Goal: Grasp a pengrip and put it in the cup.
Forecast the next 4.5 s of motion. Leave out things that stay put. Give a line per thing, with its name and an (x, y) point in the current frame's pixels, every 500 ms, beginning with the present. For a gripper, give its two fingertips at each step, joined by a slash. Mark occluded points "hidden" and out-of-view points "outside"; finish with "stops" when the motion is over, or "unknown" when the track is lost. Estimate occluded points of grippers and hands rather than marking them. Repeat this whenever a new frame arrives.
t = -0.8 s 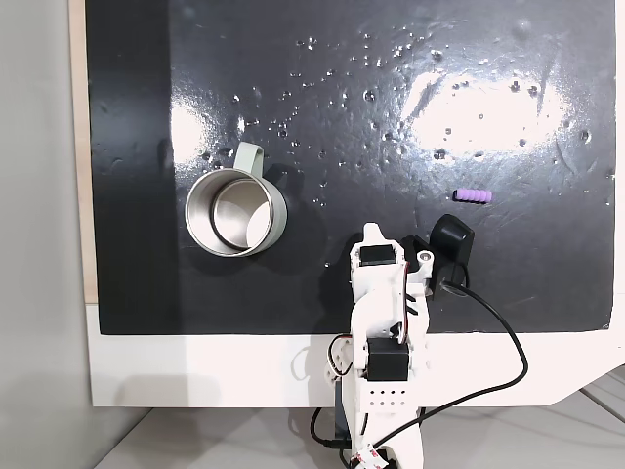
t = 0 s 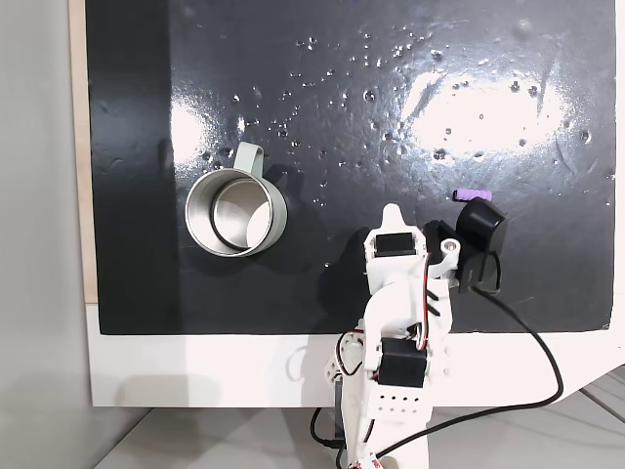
purple pen grip: (473, 196) hidden hidden hidden hidden (473, 211) hidden hidden hidden hidden
gripper: (399, 203)/(399, 203) (431, 177)/(431, 177) (452, 206)/(456, 189) (463, 213)/(467, 186) (475, 214)/(479, 188) (469, 208)/(469, 206) (340, 182)/(340, 181) (238, 221)/(237, 220) (238, 204)/(238, 203) (237, 202)/(217, 169)

